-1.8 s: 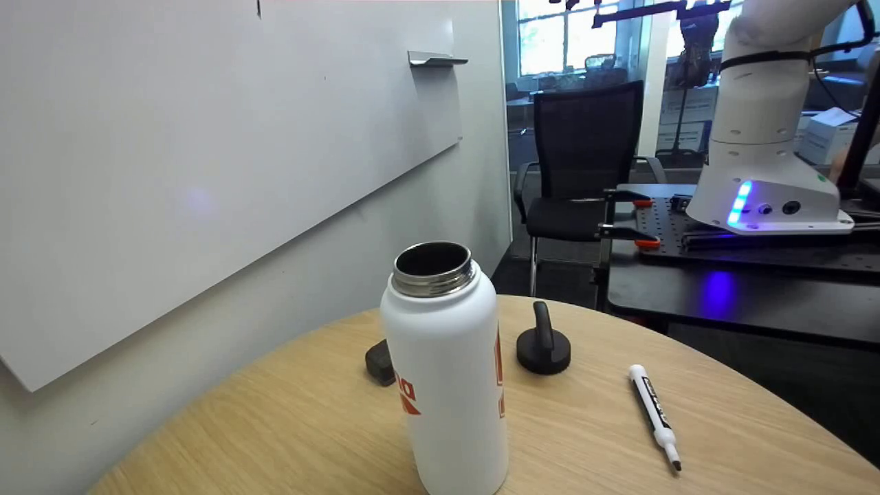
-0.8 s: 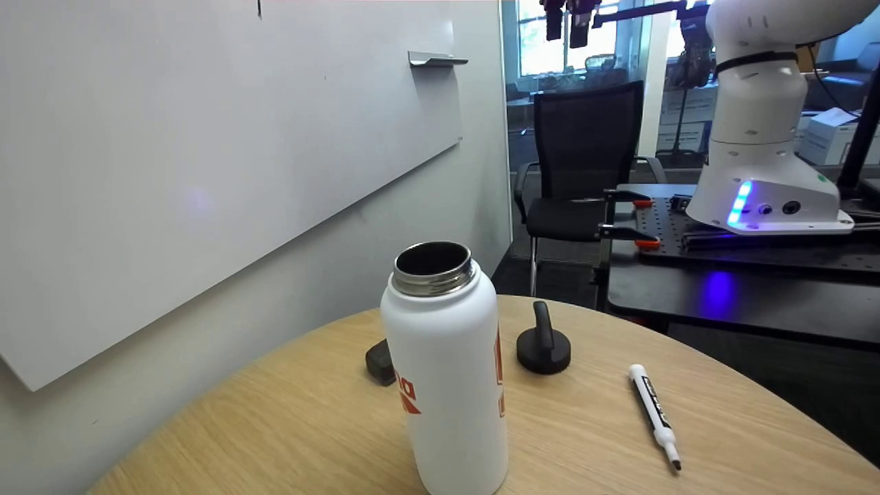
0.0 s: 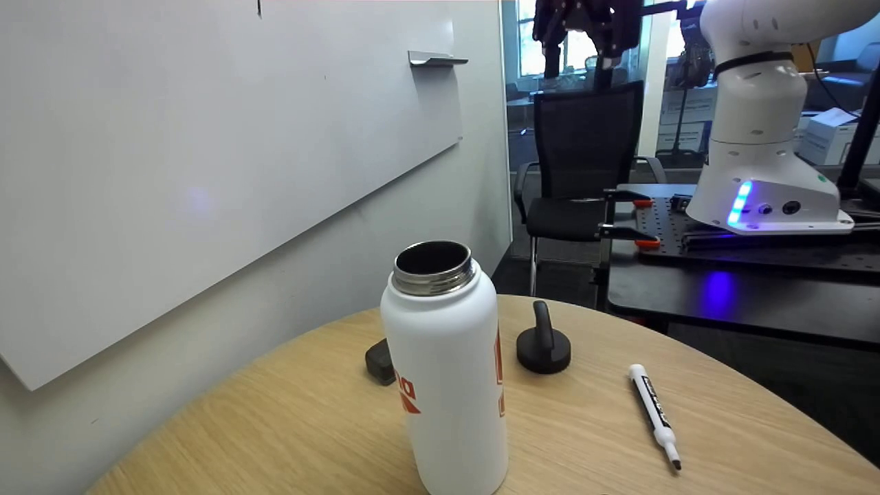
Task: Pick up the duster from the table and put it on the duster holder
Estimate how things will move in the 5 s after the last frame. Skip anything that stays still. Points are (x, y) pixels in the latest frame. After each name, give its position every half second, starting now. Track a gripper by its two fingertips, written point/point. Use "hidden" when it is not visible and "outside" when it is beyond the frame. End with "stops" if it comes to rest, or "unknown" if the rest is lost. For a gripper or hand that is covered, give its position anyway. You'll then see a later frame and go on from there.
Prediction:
gripper: (551, 80)/(598, 92) (522, 163)/(587, 183) (505, 222)/(578, 239) (504, 222)/(577, 239) (485, 221)/(554, 238) (442, 259)/(501, 275) (404, 294)/(457, 313) (393, 311)/(438, 333) (402, 318)/(441, 341) (412, 330)/(435, 343) (431, 302)/(451, 317)

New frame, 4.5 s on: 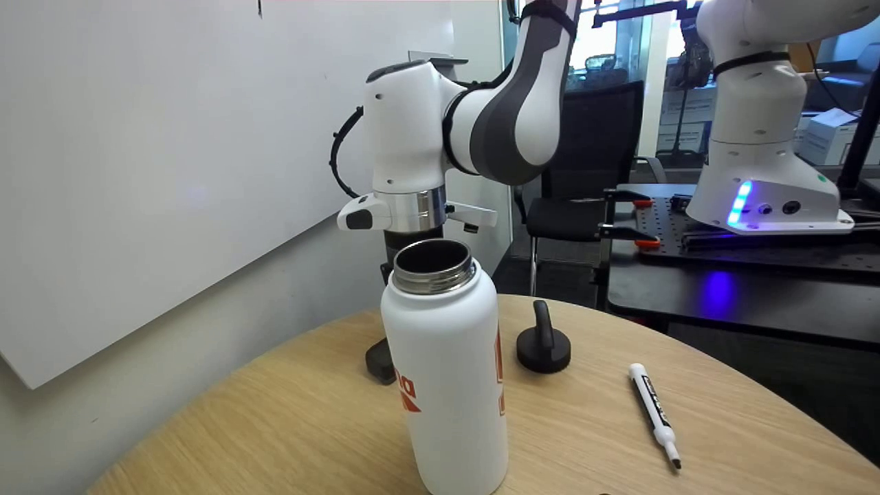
black whiteboard duster: (410, 348) hidden (483, 228) (489, 201) (495, 173) (476, 149) (473, 139) (469, 90) (470, 45) (472, 17) (461, 11)
gripper: (412, 330)/(435, 343) (434, 297)/(454, 312) (489, 220)/(502, 238) (515, 195)/(528, 215) (507, 170)/(507, 185) (489, 148)/(480, 158) (488, 142)/(477, 152) (478, 102)/(461, 107) (482, 47)/(463, 45) (485, 31)/(466, 28) (476, 11)/(458, 7)

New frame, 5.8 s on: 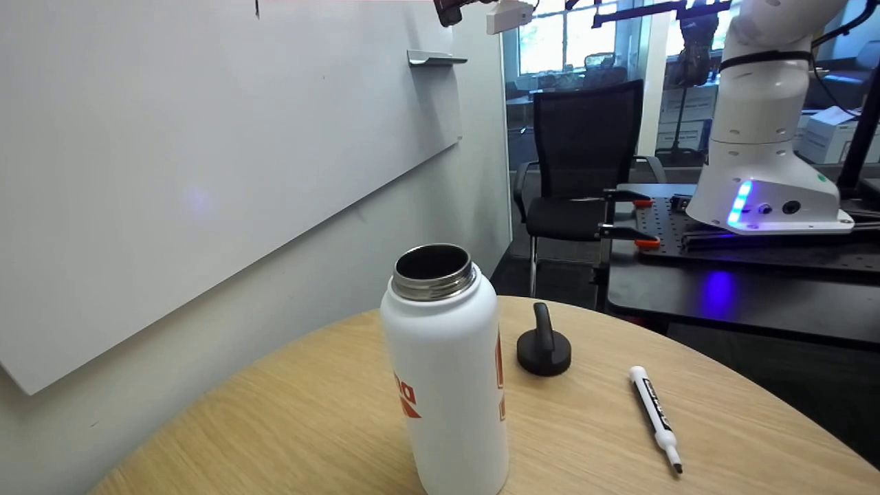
black whiteboard duster: (444, 1) (436, 0) (425, 2) (430, 13) (435, 34) (439, 21) (438, 16) (430, 24) (428, 29) (432, 36) (432, 36)
gripper: (453, 6)/(438, 10) (450, 3)/(436, 8) outside/(410, 1) (439, 12)/(429, 19) (443, 44)/(434, 49) (443, 41)/(434, 44) (448, 14)/(440, 18) (438, 28)/(428, 33) (436, 34)/(425, 39) (444, 29)/(426, 38) outside/(448, 0)

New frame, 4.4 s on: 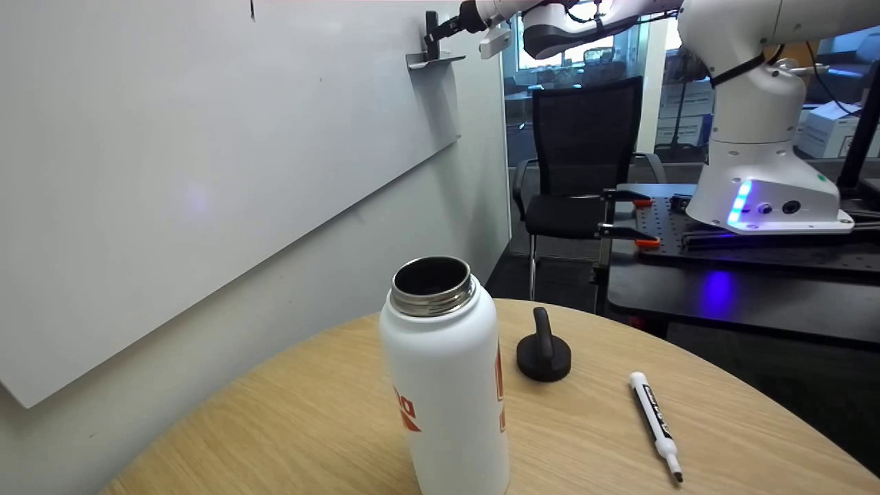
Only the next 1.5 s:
gripper: (442, 31)/(425, 40) outside/(442, 10) outside outside

